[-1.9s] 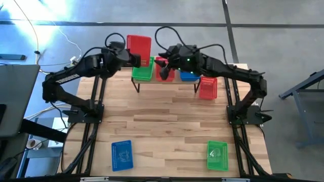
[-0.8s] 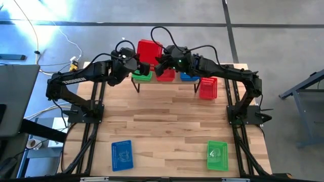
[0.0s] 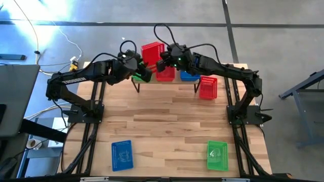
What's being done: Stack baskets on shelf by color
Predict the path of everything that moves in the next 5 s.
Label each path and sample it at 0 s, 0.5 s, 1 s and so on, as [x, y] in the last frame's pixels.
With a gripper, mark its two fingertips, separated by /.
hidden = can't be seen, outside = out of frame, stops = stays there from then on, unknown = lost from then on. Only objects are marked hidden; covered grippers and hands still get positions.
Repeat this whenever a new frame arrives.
red plastic basket: [154, 57] [158, 51] [167, 47] [166, 53] [166, 60] [166, 64] [166, 64] [167, 64] [167, 64] [167, 66] [166, 67]
robot's left gripper: [143, 60]/[148, 63] [140, 57]/[146, 62] [135, 54]/[140, 59] [132, 56]/[137, 62] stops
robot's right gripper: [160, 55]/[160, 55] [166, 48]/[166, 48] [174, 47]/[174, 47] [170, 62]/[170, 62] [173, 64]/[173, 64] [173, 66]/[173, 66] stops

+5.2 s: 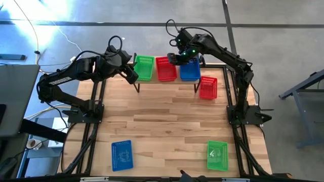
robot's left gripper: [132, 57]/[137, 62] [132, 57]/[137, 63] [130, 58]/[135, 63] [129, 58]/[134, 63] [129, 58]/[134, 63] [130, 60]/[134, 65] [130, 60]/[134, 65] [129, 62]/[133, 67] [129, 63]/[134, 67] [126, 82]/[131, 85] [120, 108]/[125, 110]
robot's right gripper: [173, 65]/[176, 65] [171, 76]/[174, 74] [163, 84]/[166, 82] [158, 84]/[161, 82] [157, 81]/[159, 79] [156, 85]/[158, 83] [172, 90]/[174, 87] [177, 86]/[180, 84] [199, 84]/[202, 82] [209, 81]/[212, 80] [207, 76]/[210, 75]

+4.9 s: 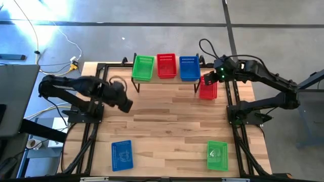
blue plastic basket: [122, 155] [122, 155] [122, 155] [122, 155] [122, 155] [124, 154] [129, 142] [135, 121] [142, 108] [148, 101] [153, 99]
robot's left gripper: [122, 103]/[127, 105] [111, 123]/[117, 126] [107, 137]/[113, 138] [109, 147]/[115, 149] [110, 152]/[116, 154] [114, 154]/[115, 154] [121, 140]/[121, 140] [126, 117]/[126, 117] [134, 101]/[134, 101] [138, 95]/[138, 95] [144, 94]/[144, 94]
robot's right gripper: [207, 77]/[210, 76] [207, 77]/[210, 76] [206, 79]/[209, 78] [206, 80]/[209, 79] [205, 81]/[208, 79] [205, 81]/[208, 80] [197, 86]/[199, 84] [185, 94]/[186, 91] [170, 100]/[174, 97] [162, 104]/[166, 100] [159, 101]/[164, 97]

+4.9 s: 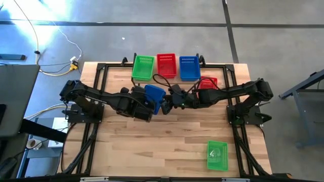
blue plastic basket: [152, 100] [157, 99] [157, 99] [157, 100] [161, 96] [166, 85] [177, 67] [186, 60] [191, 58] [191, 60] [190, 61]
robot's left gripper: [144, 94]/[144, 94] [148, 94]/[148, 94] [148, 95]/[149, 95] [147, 96]/[151, 99] [147, 96]/[151, 100] [142, 89]/[147, 94] [140, 81]/[144, 85] [137, 70]/[141, 74] [131, 62]/[136, 65] stops
robot's right gripper: [159, 101]/[163, 98] [162, 98]/[166, 96] [164, 96]/[164, 96] [165, 96]/[165, 96] [169, 92]/[169, 92] [171, 81]/[171, 81] [184, 60]/[184, 60] [194, 53]/[194, 53] [197, 57]/[197, 57] [195, 60]/[195, 60] [195, 60]/[195, 60]

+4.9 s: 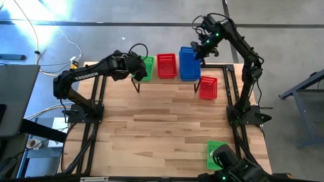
blue plastic basket: [190, 61] [190, 61] [191, 62] [191, 65] [191, 65] [191, 65] [190, 66] stops
robot's right gripper: [195, 60]/[195, 60] [195, 60]/[195, 60] [196, 60]/[196, 60] [196, 63]/[196, 63] [196, 63]/[196, 63] [196, 63]/[196, 63] [195, 63]/[196, 64] [196, 60]/[199, 61] [194, 61]/[197, 61] [187, 77]/[189, 75] [186, 83]/[189, 81]

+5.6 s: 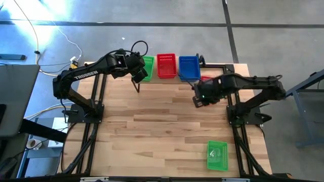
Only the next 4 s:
green plastic basket: [218, 156] [218, 156] [218, 156] [218, 156] [218, 156] [218, 156] [218, 156] [217, 157] [209, 152]
robot's left gripper: [132, 61]/[136, 66] [136, 63]/[139, 67] [136, 64]/[140, 68] [136, 64]/[140, 69] [138, 68]/[142, 72] [141, 72]/[144, 77] [141, 73]/[144, 78] [141, 73]/[144, 78] [143, 78]/[146, 82]
robot's right gripper: [203, 102]/[206, 101] [209, 120]/[212, 119] [213, 134]/[216, 133] [221, 141]/[224, 140] [224, 142]/[226, 140] [221, 145]/[221, 142] [219, 145]/[218, 141] [220, 147]/[220, 145] [213, 141]/[213, 141]

